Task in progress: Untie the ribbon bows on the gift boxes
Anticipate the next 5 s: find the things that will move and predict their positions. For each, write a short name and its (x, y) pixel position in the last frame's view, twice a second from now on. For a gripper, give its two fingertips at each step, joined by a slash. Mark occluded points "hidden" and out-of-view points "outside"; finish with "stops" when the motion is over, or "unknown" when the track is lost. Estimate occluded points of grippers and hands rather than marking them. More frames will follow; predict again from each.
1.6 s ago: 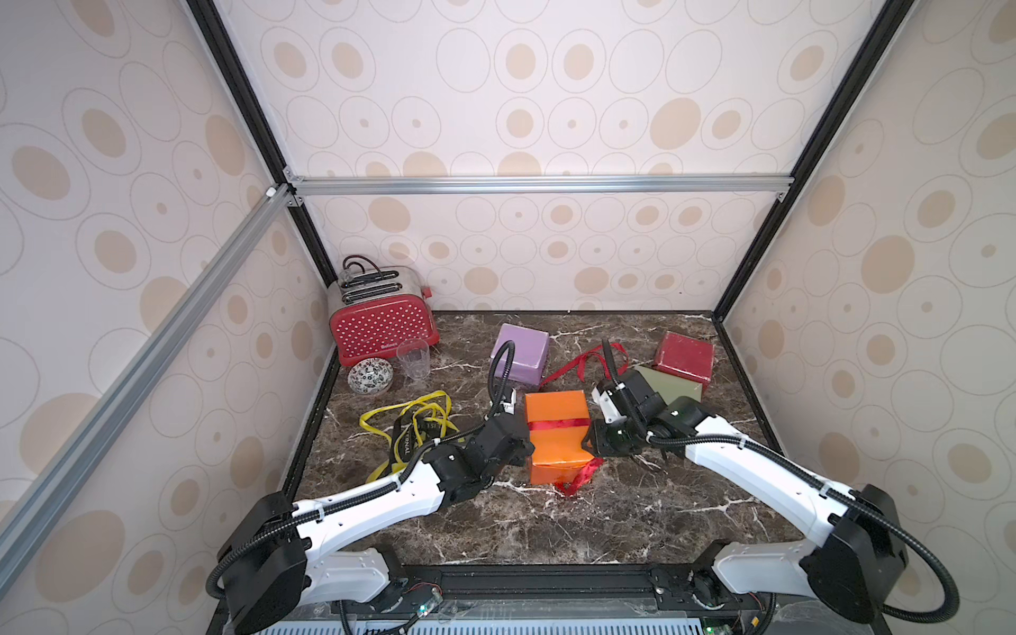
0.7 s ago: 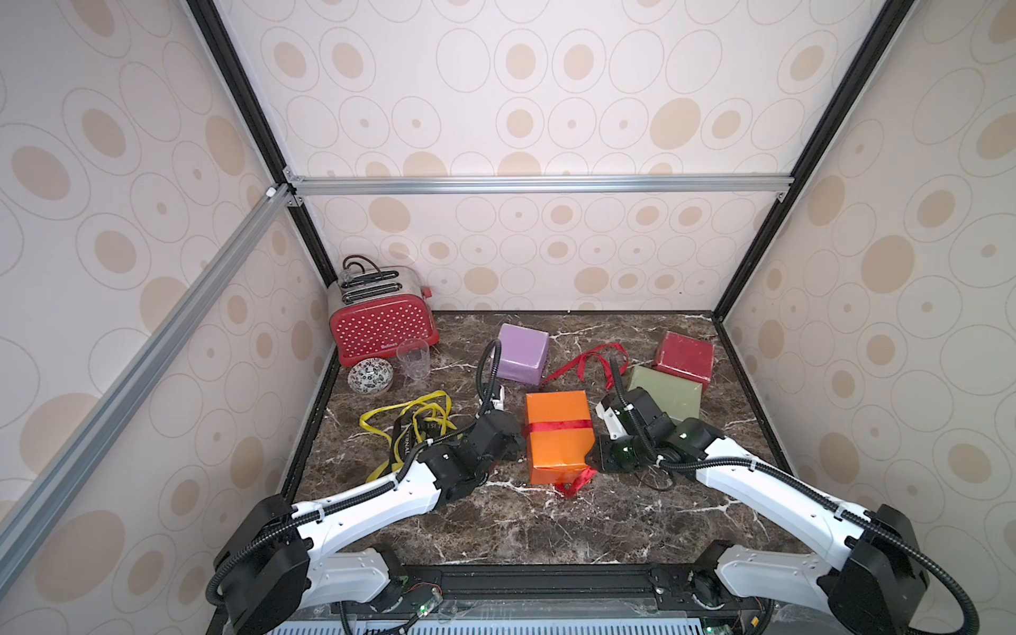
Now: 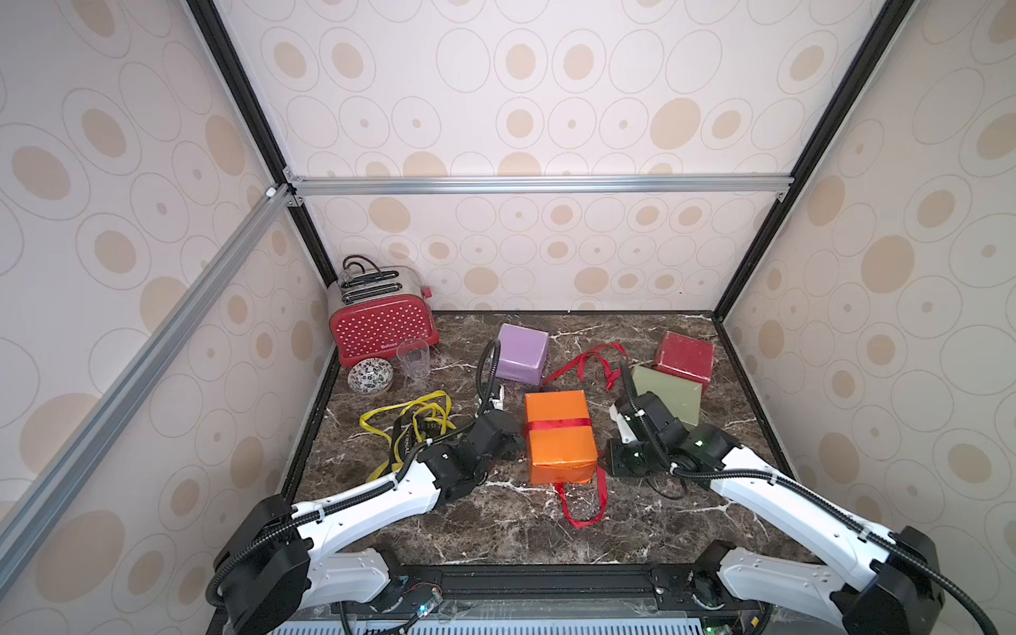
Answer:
orange gift box: (560, 437) (560, 437) (560, 437) (560, 437) (561, 437) (561, 437) (561, 435) (554, 430) (548, 425) (543, 424) (538, 422)
red ribbon: (581, 432) (581, 432) (581, 432) (581, 432) (581, 431) (581, 431) (580, 426) (572, 405) (564, 384) (552, 359) (543, 340)
robot's left gripper: (496, 422)/(516, 423) (510, 420)/(548, 429) (565, 417)/(599, 439) (563, 417)/(586, 437) (560, 423)/(576, 438) (573, 428)/(573, 428) (579, 413)/(579, 413) (565, 353)/(565, 353) (541, 255)/(541, 255) (529, 211)/(529, 211) (521, 187)/(521, 187)
robot's right gripper: (598, 461)/(606, 462) (652, 419)/(670, 430) (643, 406)/(659, 416) (645, 404)/(662, 415) (645, 405)/(661, 415) (646, 405)/(662, 415) (647, 404)/(662, 414) (647, 405)/(662, 415) (647, 405)/(662, 415) (643, 404)/(658, 414) (578, 389)/(599, 385)

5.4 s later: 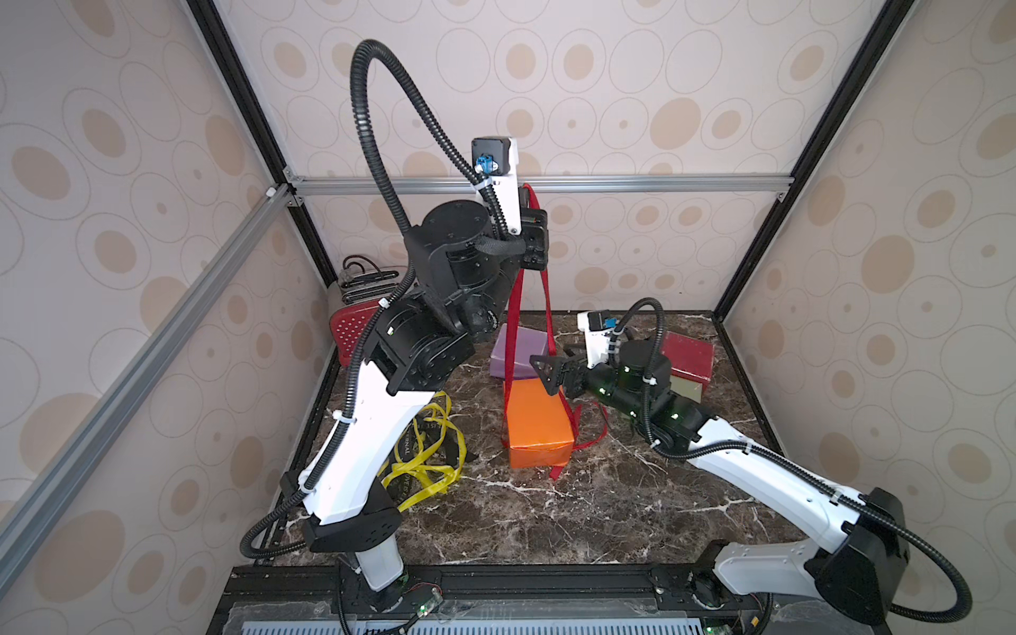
red ribbon: (543, 343) (529, 340) (517, 343) (492, 325) (487, 307) (499, 291) (519, 297) (535, 319) (542, 324) (551, 330) (560, 336)
robot's left gripper: (526, 193)/(527, 193) (529, 197)/(529, 197) (490, 211)/(490, 211) (422, 301)/(422, 301) (406, 337)/(406, 337) (438, 344)/(438, 344) (520, 362)/(542, 369) (516, 362)/(552, 374) (494, 359)/(535, 370) (521, 357)/(553, 378) (565, 344)/(593, 365)
robot's right gripper: (533, 358)/(563, 347) (481, 372)/(518, 357) (506, 371)/(506, 371) (516, 305)/(516, 305) (489, 227)/(489, 227) (491, 196)/(491, 196) (493, 209)/(493, 209) (515, 227)/(515, 227) (538, 227)/(538, 227) (559, 234)/(559, 234) (565, 243)/(565, 243)

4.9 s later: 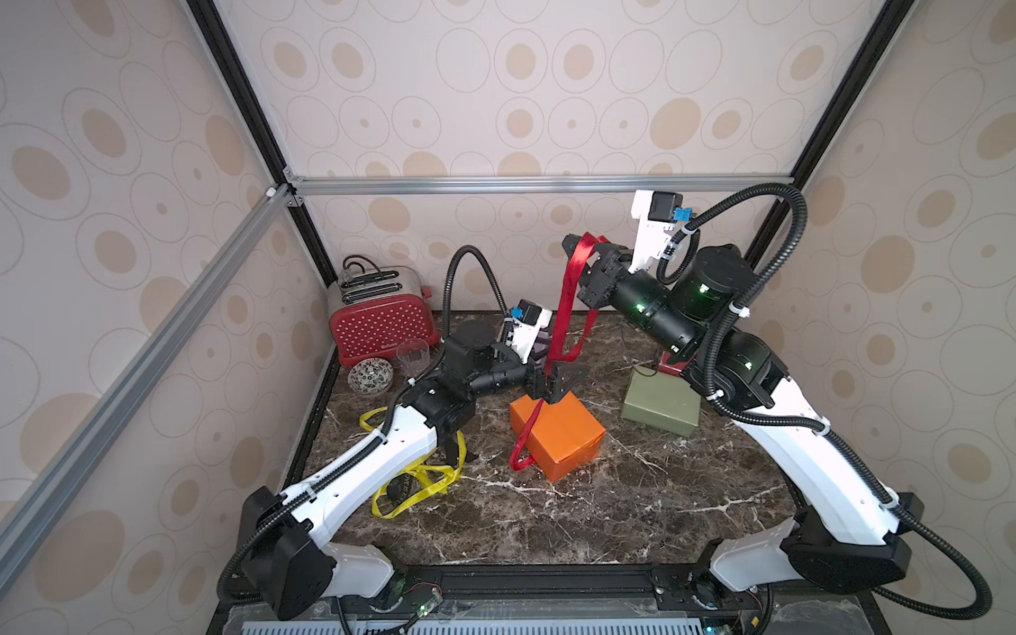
red ribbon: (560, 330) (559, 357) (523, 358) (445, 338) (431, 364) (447, 410) (442, 433) (444, 434) stops
robot's left gripper: (559, 349)/(586, 370) (586, 343)/(586, 343) (516, 330)/(516, 330) (407, 288)/(407, 288) (404, 282)/(404, 282) (406, 359)/(406, 359) (395, 403)/(398, 403) (385, 409)/(430, 401) (425, 439)/(464, 426) (450, 442)/(480, 424) (470, 417)/(478, 411)
robot's right gripper: (567, 239)/(567, 239) (563, 265)/(563, 265) (570, 304)/(582, 306) (539, 380)/(563, 373) (540, 405)/(563, 393) (526, 427)/(539, 413) (496, 419)/(517, 415) (477, 406)/(500, 410) (470, 402)/(488, 408) stops

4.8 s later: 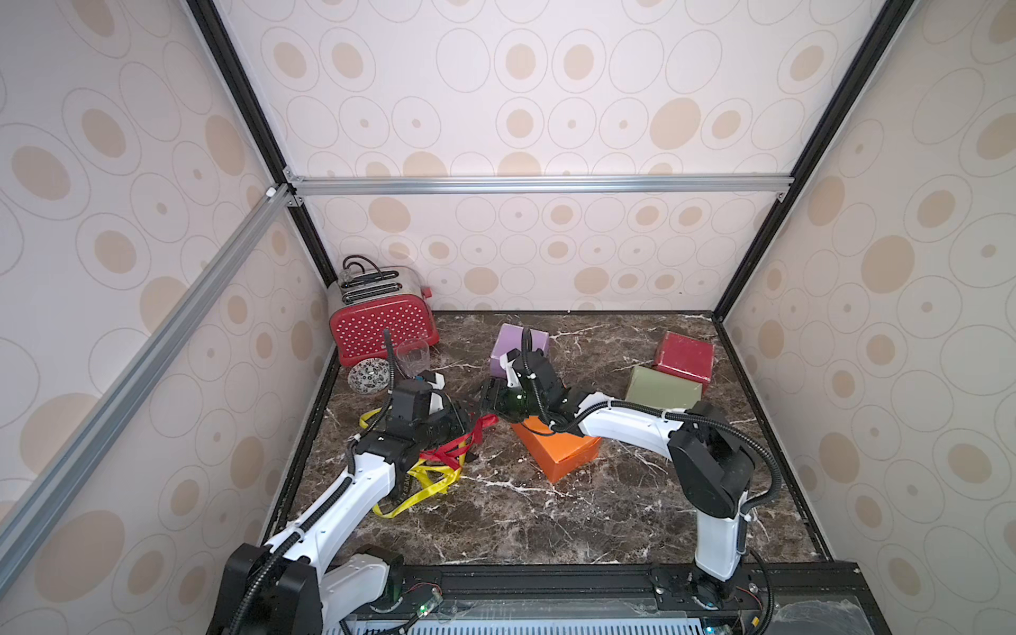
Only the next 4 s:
robot's left gripper: (469, 420)/(481, 412) (457, 422)/(457, 422) (402, 435)/(439, 413) (378, 394)/(421, 374) (338, 406)/(377, 382) (342, 417)/(379, 397) (367, 408)/(405, 397) (379, 396)/(417, 391) (376, 398)/(415, 392)
robot's right gripper: (466, 397)/(485, 405) (464, 398)/(484, 408) (514, 379)/(535, 388) (659, 369)/(695, 390) (664, 398)/(704, 409) (646, 403)/(686, 400) (640, 407)/(678, 402) (635, 398)/(671, 394) (641, 394)/(677, 393)

